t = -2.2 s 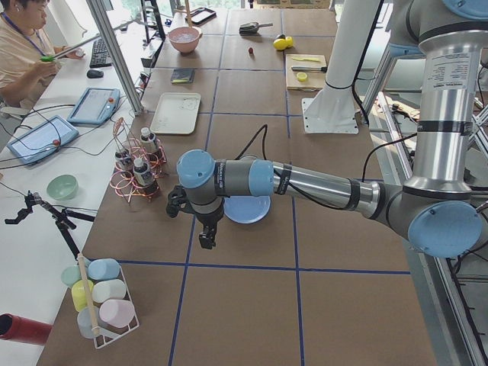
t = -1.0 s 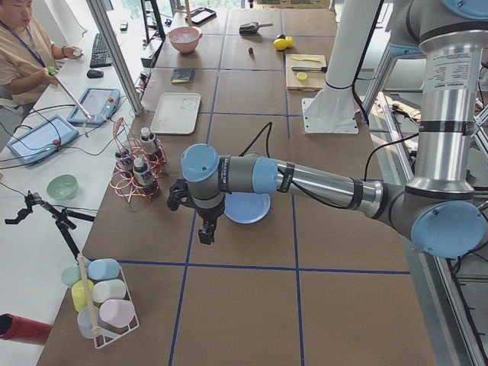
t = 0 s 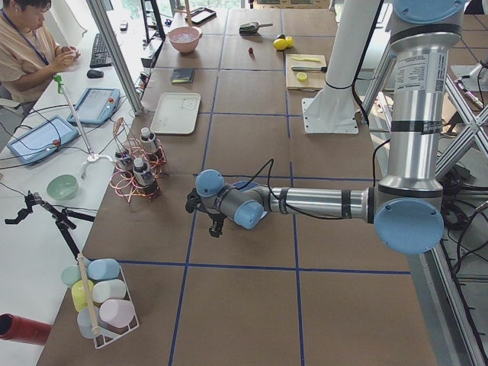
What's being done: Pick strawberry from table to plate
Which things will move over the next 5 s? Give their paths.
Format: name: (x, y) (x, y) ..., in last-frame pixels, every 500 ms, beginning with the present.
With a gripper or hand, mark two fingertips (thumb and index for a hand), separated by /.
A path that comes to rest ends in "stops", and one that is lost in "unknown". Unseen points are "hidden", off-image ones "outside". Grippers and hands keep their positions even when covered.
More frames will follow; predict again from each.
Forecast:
blue plate: (246, 204) (246, 204) (246, 204) (246, 201) (248, 174) (251, 125) (253, 101) (255, 104) (255, 107) stops
robot's left gripper: (219, 233)/(226, 215) (230, 230)/(236, 213) (233, 229)/(238, 214) (236, 225)/(238, 219) (232, 199)/(232, 198) (238, 144)/(238, 143) (253, 116)/(253, 115) (255, 120)/(255, 119) (256, 124)/(256, 123) (256, 126)/(256, 114) (256, 122)/(256, 109)
robot's right gripper: (251, 11)/(249, 6) (251, 11)/(249, 6) (251, 11)/(249, 6) (251, 11)/(249, 6) (251, 11)/(249, 6) (251, 11)/(249, 7) (250, 14)/(247, 10) (251, 16)/(248, 11) (252, 17)/(249, 14) (253, 28)/(251, 24) (250, 44)/(249, 37)

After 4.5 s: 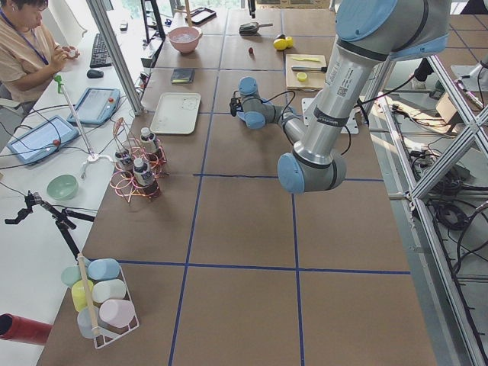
hand on the right: (72, 52)/(79, 53) (71, 52)/(78, 53) (71, 52)/(77, 53) (70, 52)/(77, 53) (70, 52)/(77, 52) (70, 52)/(76, 52) (69, 51)/(75, 51) (65, 46)/(71, 43) (61, 40)/(67, 35) (51, 23)/(52, 15) (50, 24)/(52, 17)
robot's left gripper: (256, 126)/(256, 114) (256, 122)/(256, 109) (256, 121)/(256, 108) (256, 121)/(256, 108) (255, 121)/(255, 108) (255, 121)/(254, 108) (256, 120)/(256, 106) (253, 125)/(253, 110) (247, 138)/(247, 122) stops
robot's right gripper: (253, 29)/(251, 25) (250, 44)/(249, 38) (251, 51)/(249, 44) (252, 54)/(250, 48) (252, 56)/(250, 50) (251, 55)/(250, 52) (248, 57)/(247, 55) (248, 79)/(249, 77) (251, 100)/(252, 98) (251, 108)/(253, 106) (253, 112)/(255, 109)

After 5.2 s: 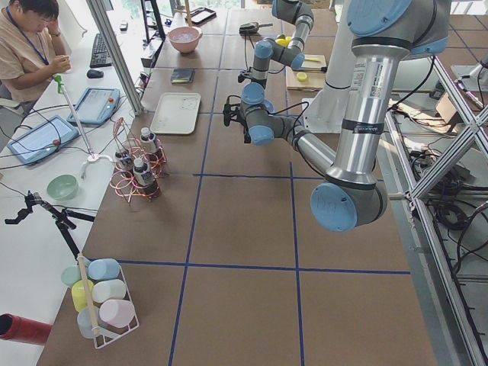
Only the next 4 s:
hand on the right: (50, 26)/(52, 19) (50, 27)/(53, 21) (50, 29)/(53, 22) (55, 22)/(59, 16) (59, 22)/(64, 17) (61, 23)/(69, 19) (54, 25)/(58, 20) (49, 27)/(51, 20) (49, 27)/(51, 20)
robot's left gripper: (246, 141)/(247, 123) (246, 141)/(247, 123) (246, 141)/(247, 123) (243, 147)/(245, 129) (231, 170)/(238, 152) (217, 207)/(230, 187) (208, 237)/(222, 214) (216, 254)/(226, 229) (207, 251)/(220, 227)
robot's right gripper: (254, 112)/(256, 110) (254, 113)/(256, 110) (252, 110)/(257, 103) (250, 78)/(255, 72) (251, 45)/(252, 39) (249, 22)/(248, 16) (250, 13)/(248, 7) stops

